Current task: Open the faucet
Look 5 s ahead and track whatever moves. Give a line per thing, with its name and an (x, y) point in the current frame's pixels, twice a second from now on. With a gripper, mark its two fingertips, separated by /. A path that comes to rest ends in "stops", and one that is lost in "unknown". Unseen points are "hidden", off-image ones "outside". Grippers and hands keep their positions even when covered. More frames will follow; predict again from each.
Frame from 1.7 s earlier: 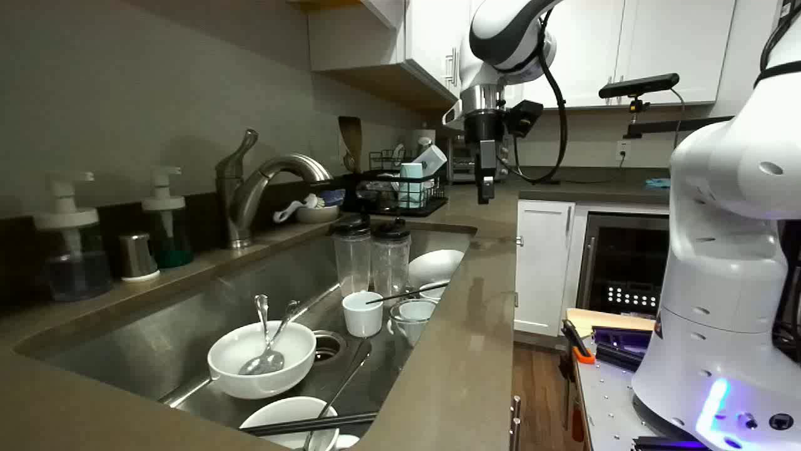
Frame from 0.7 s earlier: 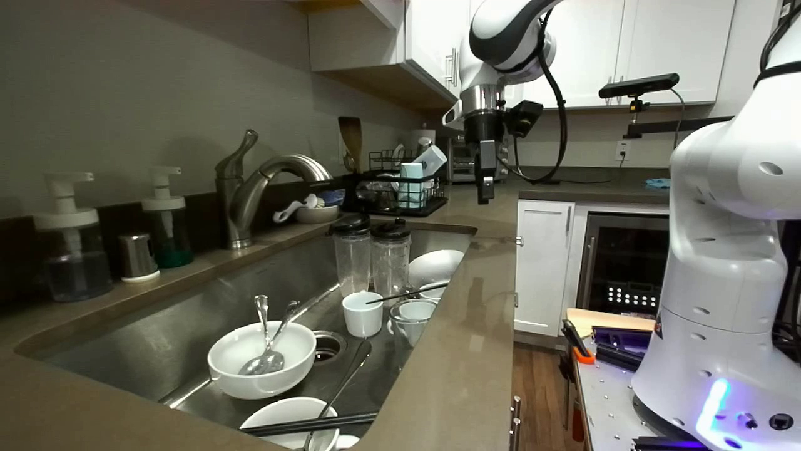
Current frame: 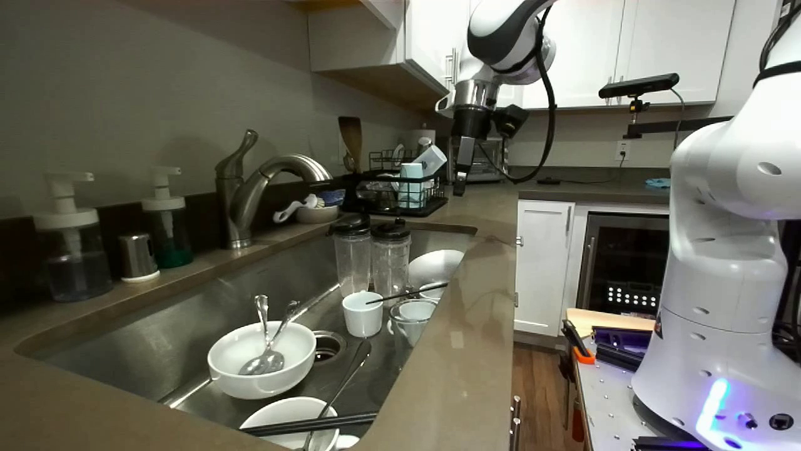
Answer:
gripper: (460, 197)/(460, 194) (435, 193)/(434, 197) (408, 175)/(405, 184) (389, 151)/(382, 162) (373, 139)/(365, 150) (358, 138)/(349, 141) (356, 137)/(346, 137) (351, 106)/(334, 103) (346, 59)/(327, 46) (342, 49)/(321, 32) (334, 63)/(311, 43)

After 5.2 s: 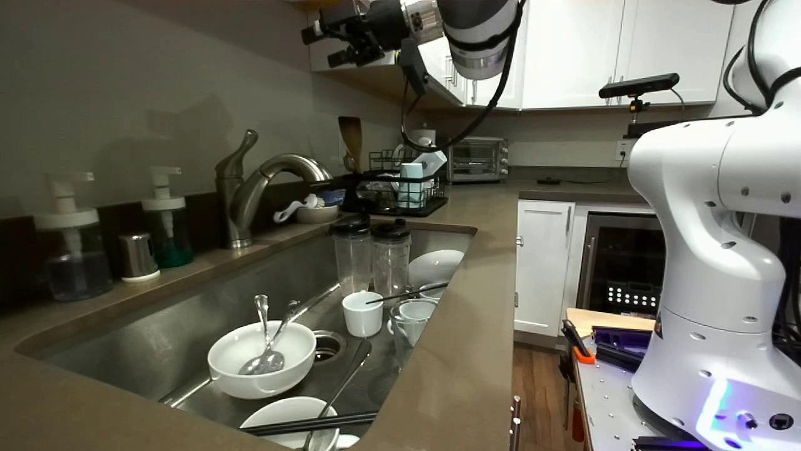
gripper: (328, 62)/(304, 40) (317, 72)/(291, 49) (308, 87)/(283, 67) (303, 97)/(279, 85) (299, 116)/(278, 109) (283, 129)/(272, 127) (266, 144)/(265, 144) (252, 140)/(251, 140) (240, 129)/(239, 129) stops

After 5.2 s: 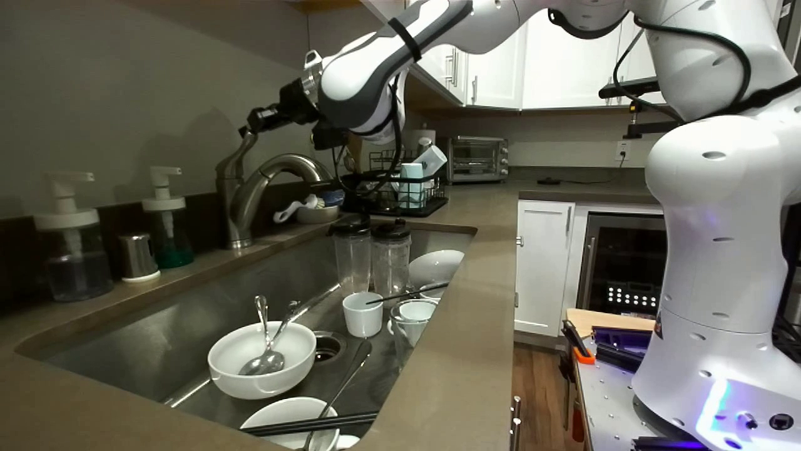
gripper: (242, 134)/(241, 134) (257, 141)/(256, 142) (258, 161)/(257, 161) (253, 140)/(252, 140) (252, 135)/(251, 135) (257, 144)/(256, 144) (257, 150)/(256, 150) (256, 150)/(255, 150) (258, 146)/(257, 146) stops

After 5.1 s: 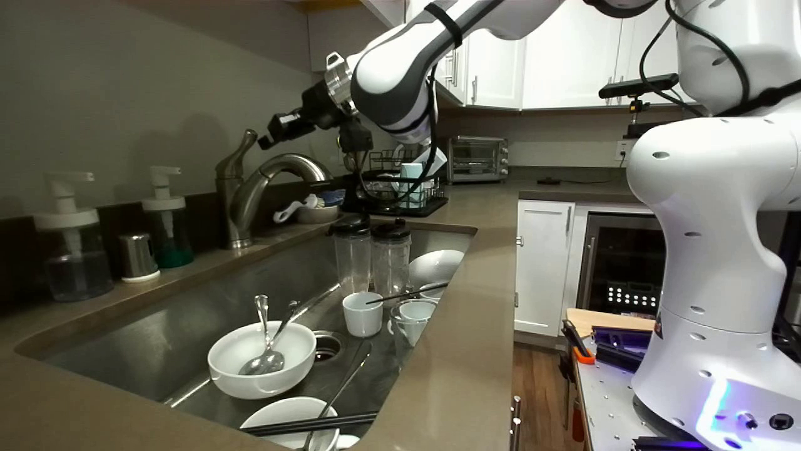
gripper: (262, 145)/(261, 145) (260, 146)/(259, 146) (257, 147)/(256, 147) (254, 147)/(253, 147) (250, 141)/(249, 141) (236, 133)/(235, 133) (224, 129)/(222, 129) (228, 150)/(227, 150) stops

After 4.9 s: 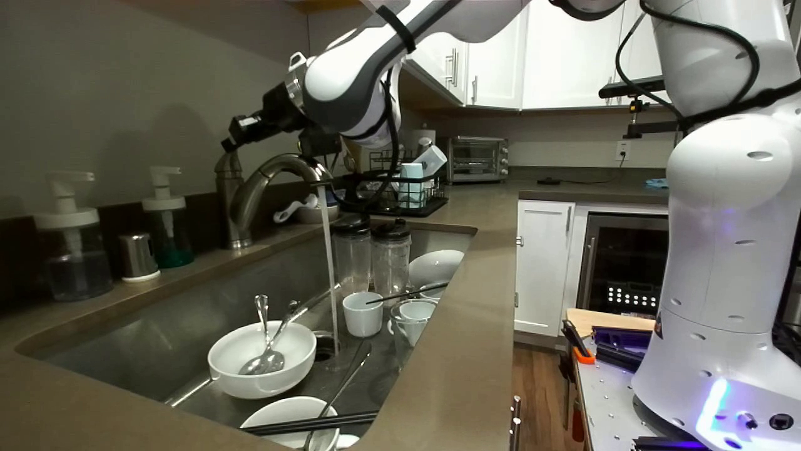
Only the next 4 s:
gripper: (227, 147)/(226, 147) (226, 140)/(225, 140) (228, 148)/(227, 148) (227, 159)/(226, 159) (235, 155)/(234, 155) (248, 155)/(247, 155) (261, 153)/(260, 153) (280, 145)/(279, 145) (309, 147)/(309, 147)

